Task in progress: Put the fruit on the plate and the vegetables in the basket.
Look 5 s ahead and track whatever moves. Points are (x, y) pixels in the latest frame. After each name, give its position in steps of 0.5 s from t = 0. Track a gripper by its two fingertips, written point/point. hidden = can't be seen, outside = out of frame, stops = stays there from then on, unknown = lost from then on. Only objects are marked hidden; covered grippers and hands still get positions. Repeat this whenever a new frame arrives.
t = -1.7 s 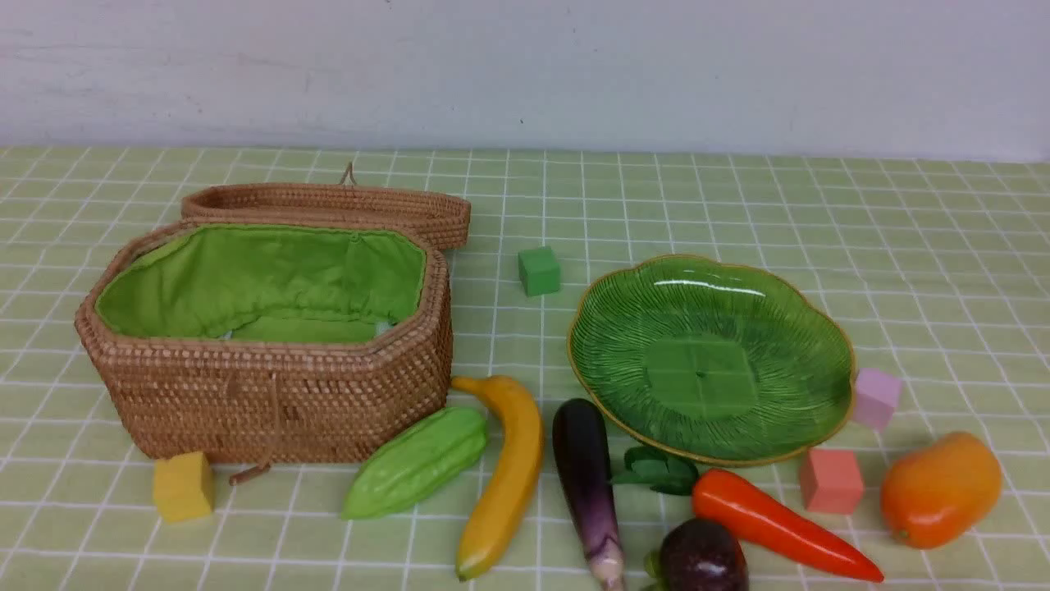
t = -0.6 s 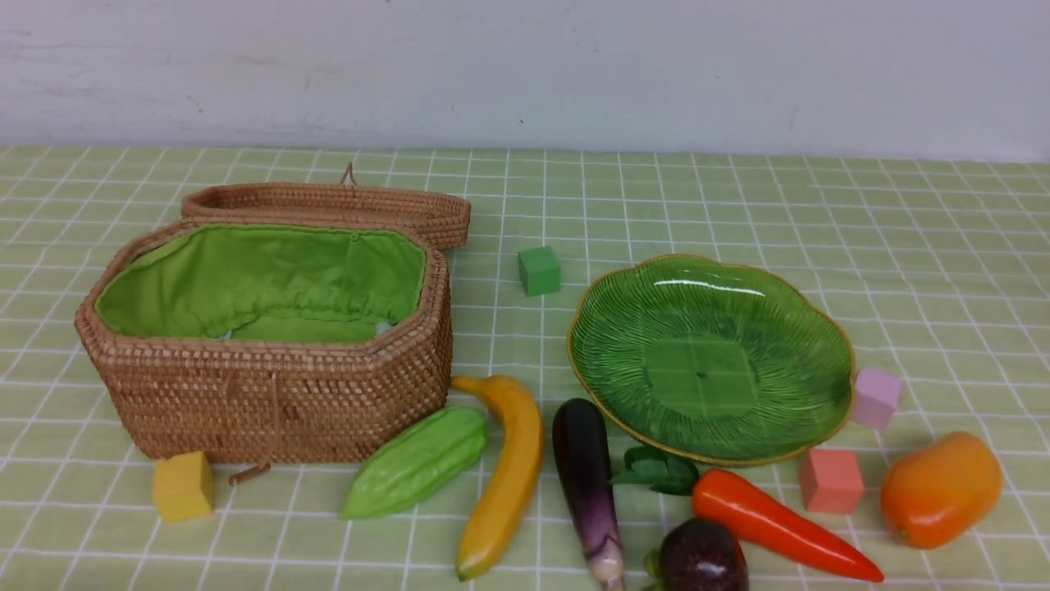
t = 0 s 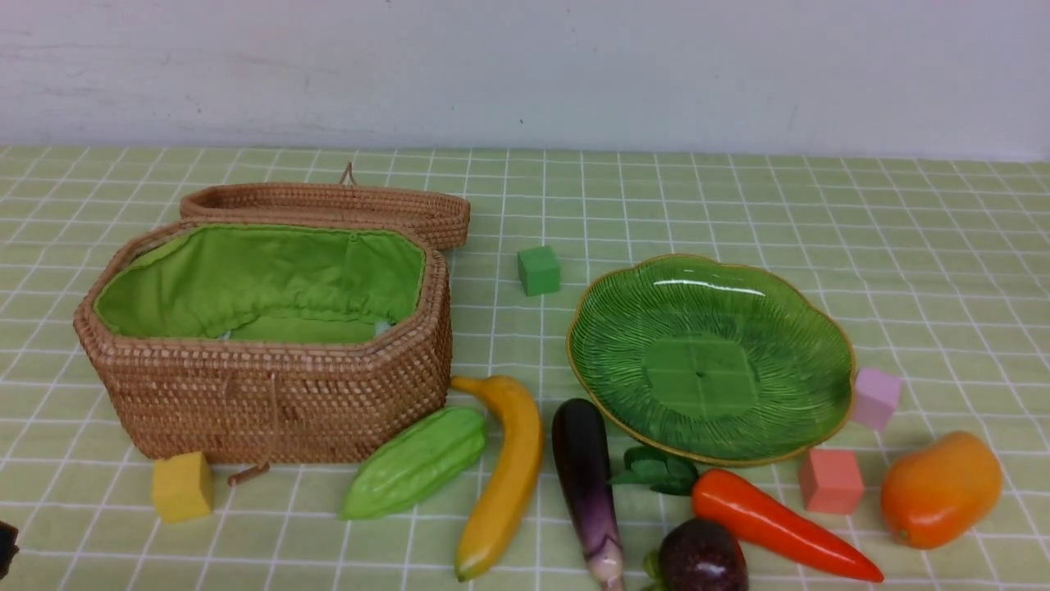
robot's left gripper: outside outside (257, 569)/(257, 569) (390, 511)/(390, 511) (403, 485)/(448, 527) (370, 464)/(420, 512) (379, 461)/(426, 510) (391, 454)/(431, 497) (391, 461)/(443, 505) (396, 467)/(436, 500) (375, 467)/(416, 501)

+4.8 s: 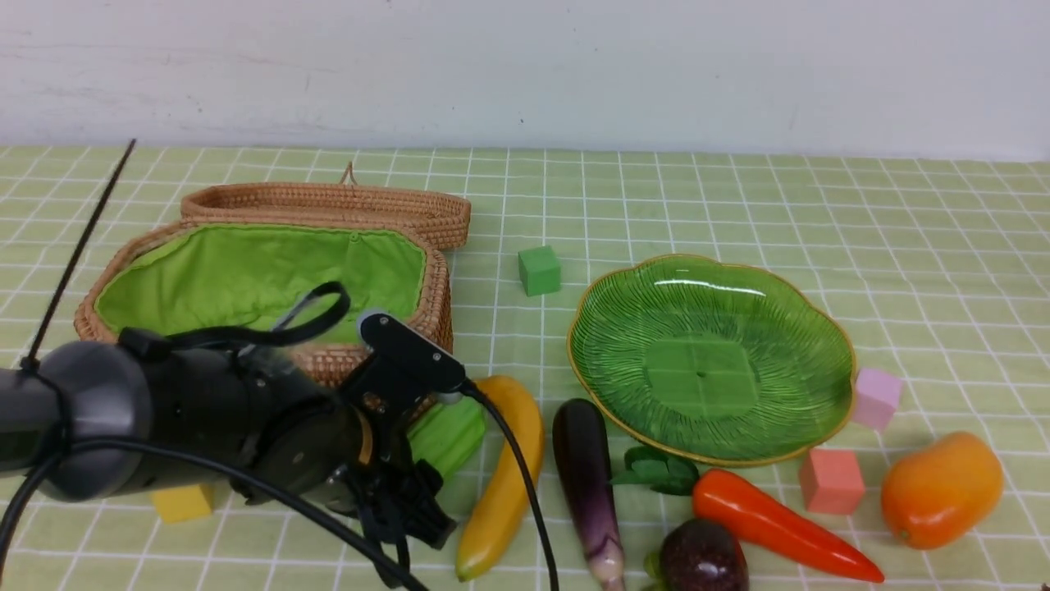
green bitter gourd: (427, 458) (434, 464) (444, 467) (485, 430) (340, 303) (297, 278) (273, 270) (261, 267) (268, 301) (274, 332) hidden
robot's left gripper: (385, 473)/(426, 506) (357, 460)/(399, 495) (397, 488)/(438, 527) (427, 456)/(466, 509) (257, 306)/(297, 367) (194, 270)/(216, 322) (206, 266)/(220, 317) (214, 254)/(230, 305) (227, 249)/(253, 320) (261, 197)/(297, 229) (474, 440)/(474, 440)

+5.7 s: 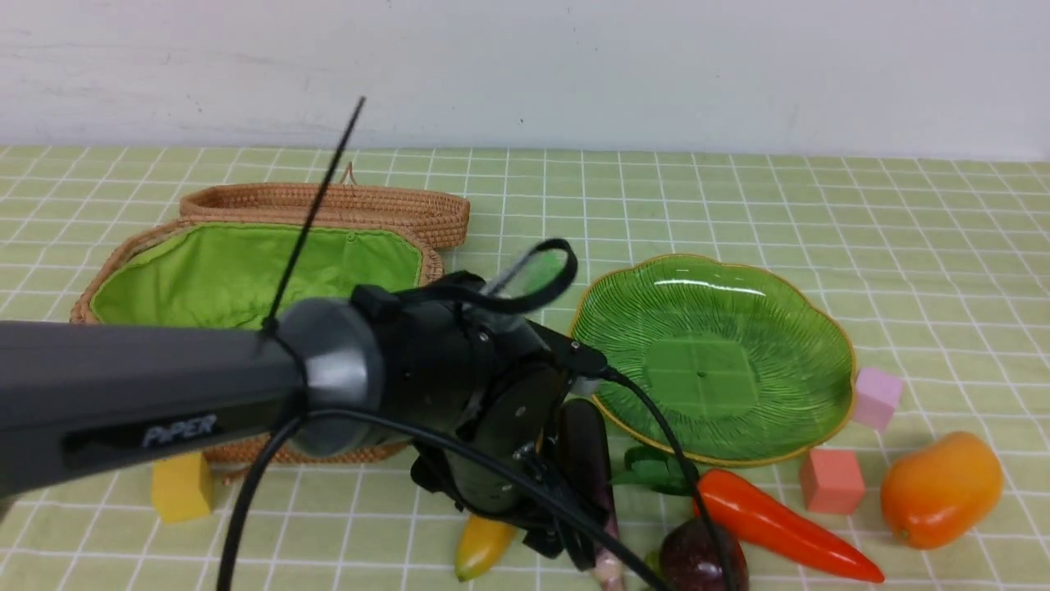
yellow banana: (510, 469) (509, 466) (584, 402) (724, 317) (755, 332) (739, 337) (738, 349) stops
purple eggplant: (589, 489) (589, 489) (589, 489) (589, 489) (589, 489) (589, 489) (589, 489) (589, 489) (588, 489) (573, 484) (543, 419)
robot's left gripper: (478, 491)/(549, 533) (496, 501)/(531, 522) (520, 404)/(559, 425) (712, 356)/(743, 385) (726, 363)/(754, 391) (708, 347)/(748, 392) (684, 288)/(732, 322) (579, 479)/(582, 480) (547, 494)/(627, 528) (546, 522)/(589, 542) (516, 466)/(559, 487)

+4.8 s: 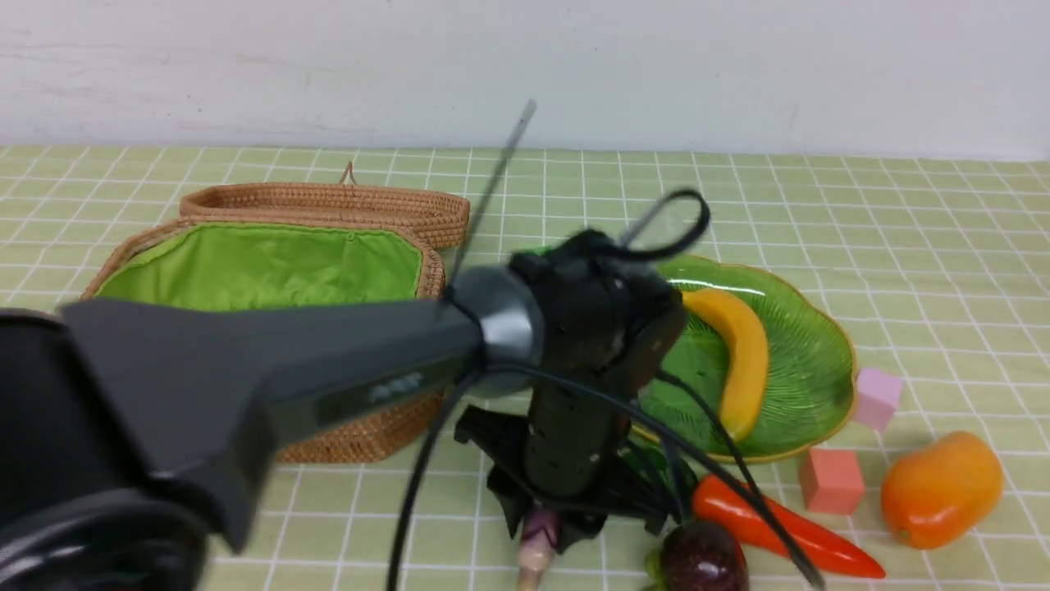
purple eggplant: (555, 476) (524, 334) (320, 249) (276, 275) (297, 321) (308, 338) stops
dark purple mangosteen: (701, 560) (701, 560) (701, 560) (701, 560) (701, 560) (701, 560) (701, 560) (701, 560) (702, 564) (708, 574) (720, 541)
robot's left gripper: (527, 518)/(566, 538) (476, 357)/(519, 384) (250, 247)/(271, 284) (196, 230)/(212, 264) (211, 212)/(264, 263) (286, 330)/(286, 330) outside stops
robot's right gripper: outside outside outside outside outside (1003, 492)/(1009, 488) (818, 569)/(825, 568) (696, 563)/(791, 544) (643, 563)/(737, 549) (648, 565)/(724, 553) (661, 561)/(738, 543)

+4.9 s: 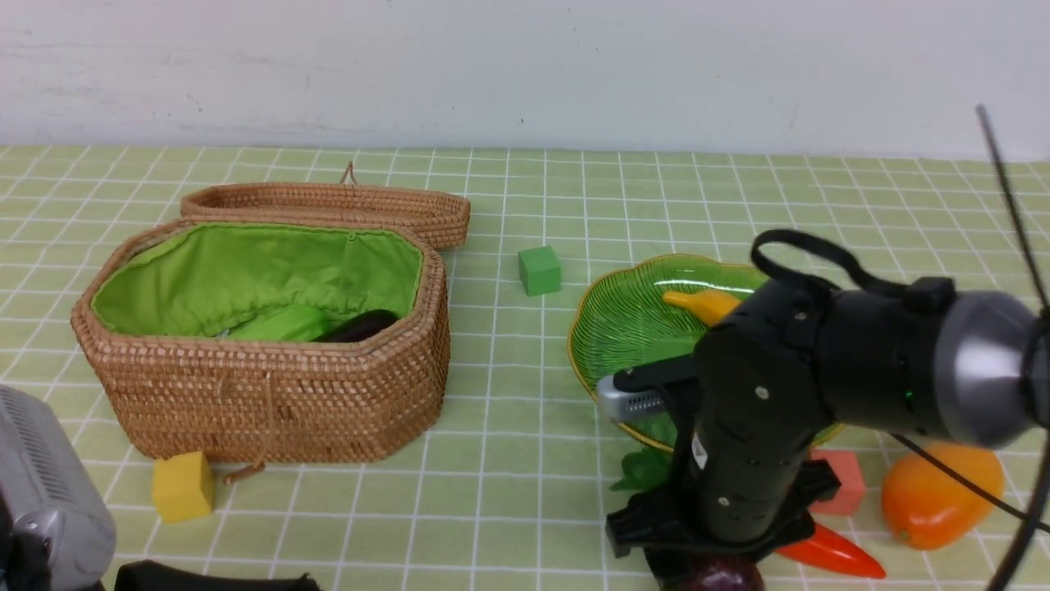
dark purple mangosteen: (717, 580) (733, 387) (694, 350) (679, 373) (689, 381) (691, 382) (691, 382) (691, 382) (687, 381) (673, 376) (673, 376)
orange mango: (942, 489) (942, 489) (942, 489) (942, 489) (942, 489) (945, 494) (948, 501) (860, 407) (790, 337) (794, 360) (794, 360)
robot's right gripper: (659, 572)/(735, 554) (672, 379)/(752, 369) (650, 331)/(714, 321) (687, 307)/(759, 294) (980, 454)/(1044, 475) (911, 452)/(998, 496) (904, 465)/(984, 495) (895, 370)/(977, 391) (737, 307)/(804, 310) (783, 276)/(855, 272) (826, 482)/(846, 463)

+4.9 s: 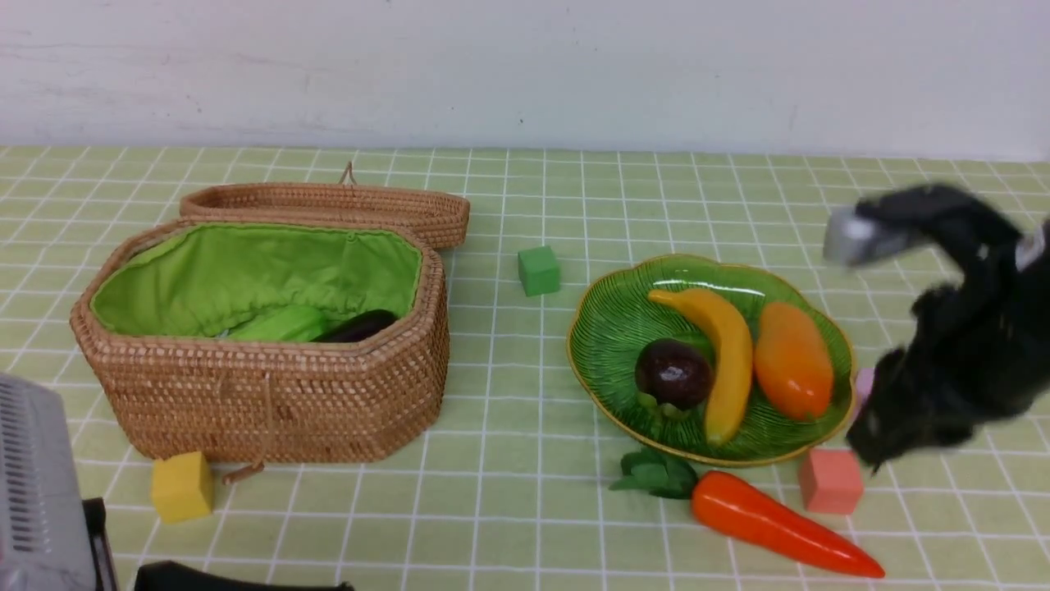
orange carrot with leaves: (756, 515) (756, 515) (756, 515) (746, 537) (735, 558) (463, 310) (287, 201) (253, 301) (240, 341) stops
robot's left gripper: outside outside outside outside outside (251, 475)/(252, 475) outside outside outside outside outside
robot's right gripper: (852, 445)/(873, 435) (758, 581)/(791, 515) (757, 556)/(786, 495) (761, 581)/(780, 536) outside/(773, 575) (481, 307)/(501, 270) (275, 224)/(294, 190) (261, 261)/(305, 186) (440, 137)/(461, 115) (765, 205)/(768, 204) outside

